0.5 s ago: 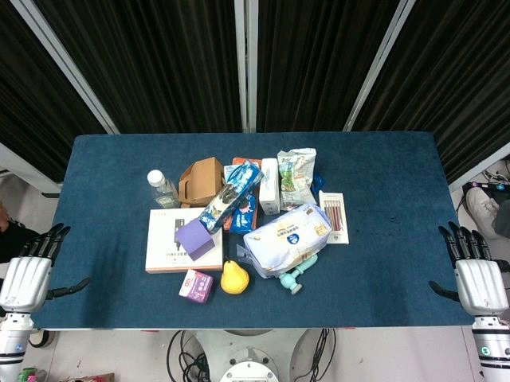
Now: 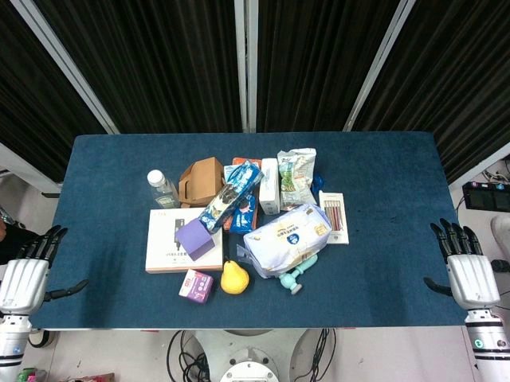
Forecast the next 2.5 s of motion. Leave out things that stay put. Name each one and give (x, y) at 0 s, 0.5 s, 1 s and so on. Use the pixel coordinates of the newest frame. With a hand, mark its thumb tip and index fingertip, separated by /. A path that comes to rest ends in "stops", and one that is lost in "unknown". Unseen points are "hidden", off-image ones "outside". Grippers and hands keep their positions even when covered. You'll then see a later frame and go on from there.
white and lavender tissue pack: (286, 240) (286, 240) (286, 240) (286, 240) (288, 243) (293, 224)
left robot hand: (88, 281)/(67, 229) (82, 283)/(60, 230) (81, 284)/(58, 232) (83, 282)/(59, 231) (80, 283)/(56, 232) (80, 283)/(54, 232)
right robot hand: (424, 279)/(431, 224) (375, 260)/(365, 206) (316, 263)/(288, 215) (296, 265)/(268, 222) (296, 261)/(273, 227) (304, 244)/(278, 208)

